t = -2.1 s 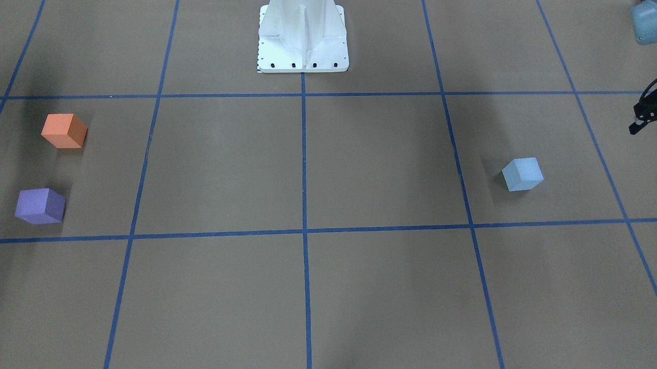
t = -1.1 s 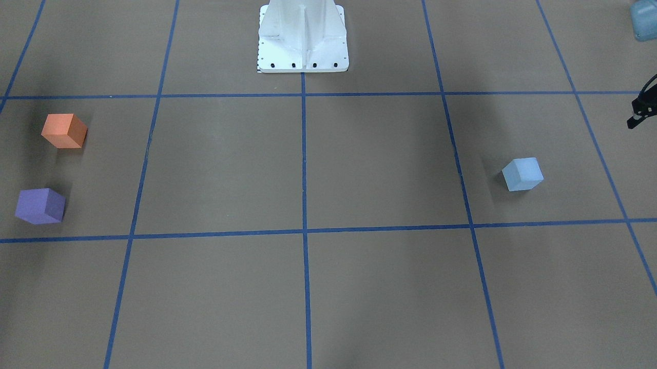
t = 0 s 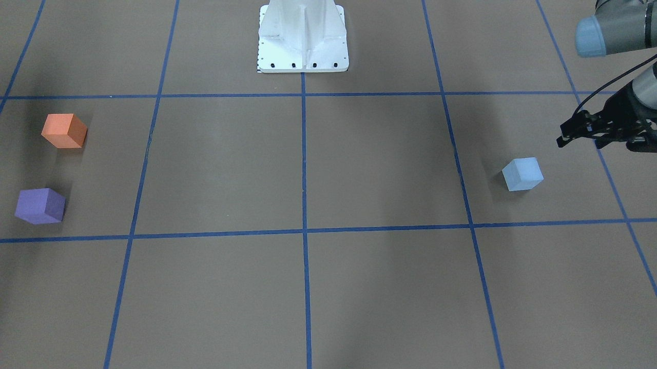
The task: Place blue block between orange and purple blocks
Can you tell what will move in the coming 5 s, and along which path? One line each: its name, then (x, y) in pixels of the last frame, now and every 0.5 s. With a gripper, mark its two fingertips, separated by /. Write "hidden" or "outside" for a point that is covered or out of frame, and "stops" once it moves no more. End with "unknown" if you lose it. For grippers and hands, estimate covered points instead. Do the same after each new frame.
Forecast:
light blue block: (523, 174) (523, 175) (523, 175) (519, 177) (491, 180) (395, 172) (315, 164) (285, 161) (271, 162) stops
robot's left gripper: (598, 146)/(562, 144) (571, 171)/(536, 172) (541, 170)/(508, 171) (538, 171)/(507, 172) (506, 178)/(486, 178) (405, 165)/(385, 164) (313, 160)/(293, 158) (285, 155)/(265, 154) (286, 159)/(260, 158) (316, 166)/(278, 165) (405, 164)/(368, 164)
robot's right gripper: outside outside outside outside outside outside outside outside outside (52, 163)/(14, 172) (181, 166)/(146, 171)

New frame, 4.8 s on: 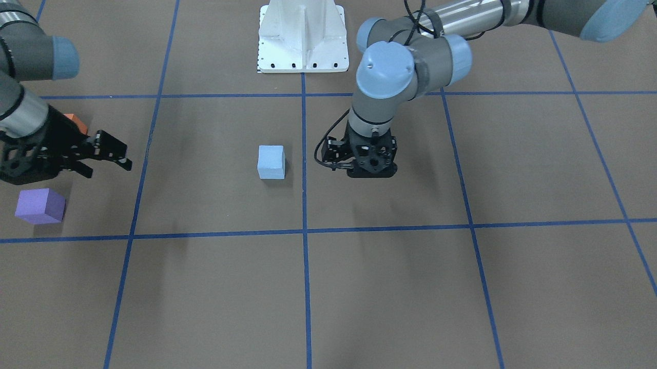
light blue block: (271, 162) (271, 162) (271, 162) (271, 162) (250, 163) (228, 165) (158, 161) (81, 156) (46, 160) (44, 169) (47, 171)
robot's left gripper: (372, 166)/(335, 166) (437, 161)/(400, 160) (445, 160)/(409, 159) (445, 159)/(409, 159) (444, 158)/(408, 158) (444, 156)/(408, 156) (445, 156)/(408, 156) (443, 155)/(407, 155) (441, 154)/(405, 155) stops
robot's right gripper: (130, 167)/(94, 175) (253, 159)/(218, 160) (288, 157)/(253, 155) (289, 161)/(255, 161) (289, 160)/(259, 161) (256, 166)/(234, 166) (162, 162)/(141, 160) (75, 154)/(54, 153) (59, 159)/(38, 157) (57, 172)/(37, 171) (61, 172)/(41, 172)

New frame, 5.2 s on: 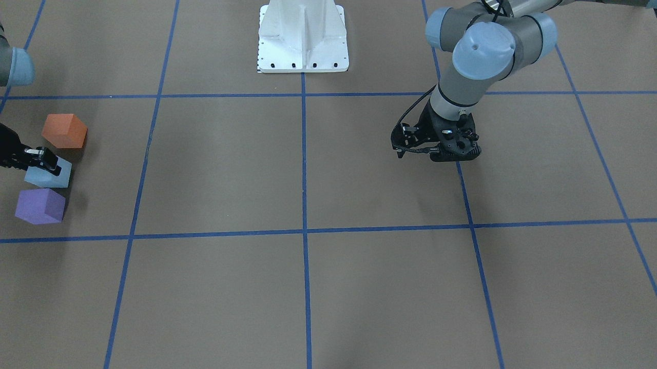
robot's left gripper: (437, 152)/(401, 154) (437, 152)/(401, 153) (437, 151)/(401, 153) (437, 151)/(401, 152) (470, 152)/(432, 149) (583, 144)/(541, 136) outside/(649, 130) outside stops
robot's right gripper: (61, 172)/(42, 171) (64, 171)/(40, 171) (68, 165)/(33, 166) (42, 148)/(5, 150) outside outside outside outside stops

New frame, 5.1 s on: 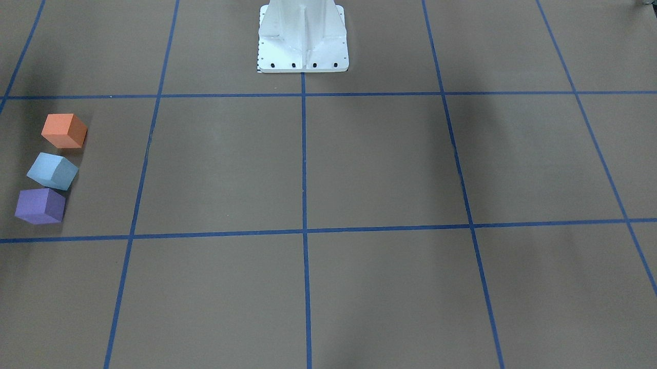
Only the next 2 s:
robot's left gripper: outside outside outside/(650, 121) outside/(646, 111) outside/(646, 108)

